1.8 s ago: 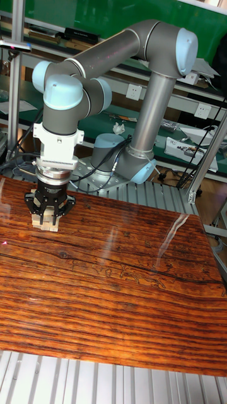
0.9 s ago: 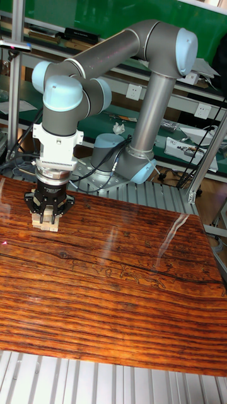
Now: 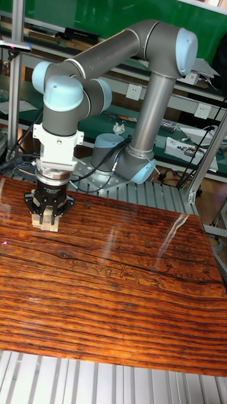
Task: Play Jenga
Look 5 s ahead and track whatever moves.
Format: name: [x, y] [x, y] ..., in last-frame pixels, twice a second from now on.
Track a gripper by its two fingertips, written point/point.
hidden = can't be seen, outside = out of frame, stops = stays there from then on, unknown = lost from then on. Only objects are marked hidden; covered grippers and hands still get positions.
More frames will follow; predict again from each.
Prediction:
light wooden Jenga block: [49, 212] [49, 213] [49, 213] [49, 214] [49, 215] [49, 215] stops
light wooden Jenga block: [50, 206] [50, 207] [50, 207] [50, 208] [50, 209] [50, 209] [50, 210] stops
black two-finger gripper: [41, 224]/[53, 224] [41, 225]/[53, 225] [41, 225]/[53, 226] [41, 226]/[53, 227] [41, 226]/[53, 227] [41, 227]/[53, 228] [41, 228]/[54, 229] stops

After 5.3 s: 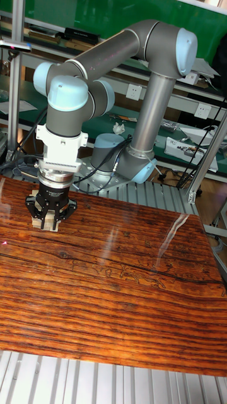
light wooden Jenga block: [50, 217] [50, 217] [50, 218] [50, 218] [51, 219] [51, 220] [51, 221] [51, 222] [52, 222] stops
light wooden Jenga block: [51, 211] [51, 211] [51, 212] [51, 212] [52, 213] [52, 214] [52, 215] [52, 216] [53, 216] stops
black two-finger gripper: [42, 229]/[54, 230] [42, 229]/[54, 230] [42, 229]/[54, 230] [42, 230]/[54, 231] [43, 231]/[55, 232] [43, 232]/[55, 233] [43, 233]/[55, 234] [43, 234]/[55, 235] [43, 234]/[56, 235] [44, 235]/[57, 236] [45, 236]/[57, 237]

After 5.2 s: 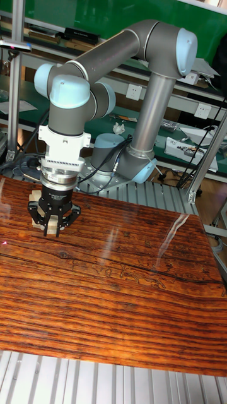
light wooden Jenga block: [53, 224] [53, 224] [54, 225] [54, 226] [54, 227] [55, 227] [55, 228] [56, 228] [57, 228] [59, 230] [61, 231]
light wooden Jenga block: [54, 218] [54, 218] [55, 219] [55, 220] [55, 221] [56, 221] [56, 222] [57, 223] [58, 223] [60, 224] [62, 226]
light wooden Jenga block: [35, 199] [35, 199] [35, 199] [35, 199] [34, 202] [29, 215] [24, 225] [22, 226] [19, 227] stops
light wooden Jenga block: [42, 206] [42, 206] [42, 207] [43, 207] [42, 210] [38, 220] [34, 229] [30, 231] [26, 234] [24, 235] [24, 235]
light wooden Jenga block: [44, 213] [44, 214] [45, 214] [45, 215] [45, 217] [43, 223] [41, 231] [36, 239] [32, 248] [30, 251] [30, 251]
black two-finger gripper: [45, 236]/[57, 237] [45, 237]/[58, 238] [46, 238]/[58, 238] [46, 238]/[59, 239] [47, 239]/[59, 240] [47, 240]/[59, 241] [47, 240]/[60, 241] [48, 240]/[61, 242] [50, 241]/[62, 242] [51, 242]/[64, 243] [54, 244]/[66, 245]

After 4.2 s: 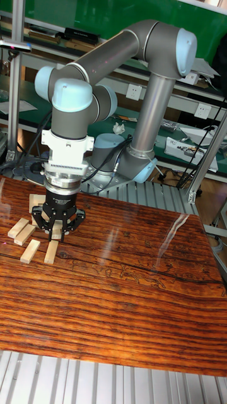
light wooden Jenga block: [57, 229] [60, 230] [62, 232] [65, 234] [66, 235] [66, 238] [67, 240] [67, 243] [68, 247] [66, 250] [64, 252]
light wooden Jenga block: [59, 223] [61, 225] [63, 227] [66, 228] [67, 230] [68, 233] [68, 235] [69, 238] [69, 242] [71, 245] [72, 247]
black two-finger gripper: [50, 241]/[62, 242] [52, 243]/[65, 244] [55, 244]/[67, 245] [57, 246]/[70, 247] [58, 248]/[70, 249] [59, 250]/[71, 251] [60, 252]/[72, 253] [60, 255]/[72, 256] [60, 259]/[72, 260] stops

